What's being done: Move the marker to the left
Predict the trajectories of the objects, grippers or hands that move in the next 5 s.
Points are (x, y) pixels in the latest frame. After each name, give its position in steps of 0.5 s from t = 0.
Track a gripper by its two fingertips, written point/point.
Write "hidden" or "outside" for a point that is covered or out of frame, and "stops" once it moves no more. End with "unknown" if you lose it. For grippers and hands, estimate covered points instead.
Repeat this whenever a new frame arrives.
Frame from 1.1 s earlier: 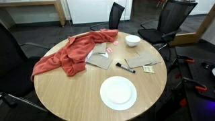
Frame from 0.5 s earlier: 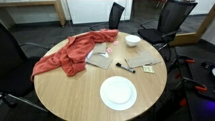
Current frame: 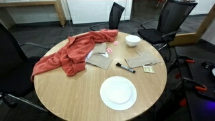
gripper: outside outside/(166, 1) (148, 14)/(151, 20) (140, 28)/(142, 35) (135, 37)/(135, 46) (132, 44)/(131, 53) (130, 50)/(127, 59) (129, 55)/(126, 64) (129, 59)/(126, 68) (129, 60)/(125, 69) (127, 64)/(125, 69)

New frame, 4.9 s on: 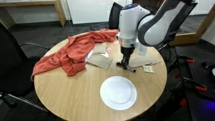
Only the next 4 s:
black and gray marker: (126, 67) (126, 66) (118, 65) (110, 65) (102, 64) (99, 70) (97, 76) (97, 79) (98, 80)
gripper: (127, 64)/(125, 69) (126, 66)/(125, 68) (119, 61)/(118, 63) (111, 60)/(111, 62) (102, 64)/(103, 66) (97, 74)/(99, 75) (94, 73)/(98, 76) (89, 68)/(97, 76) (88, 67)/(97, 75)

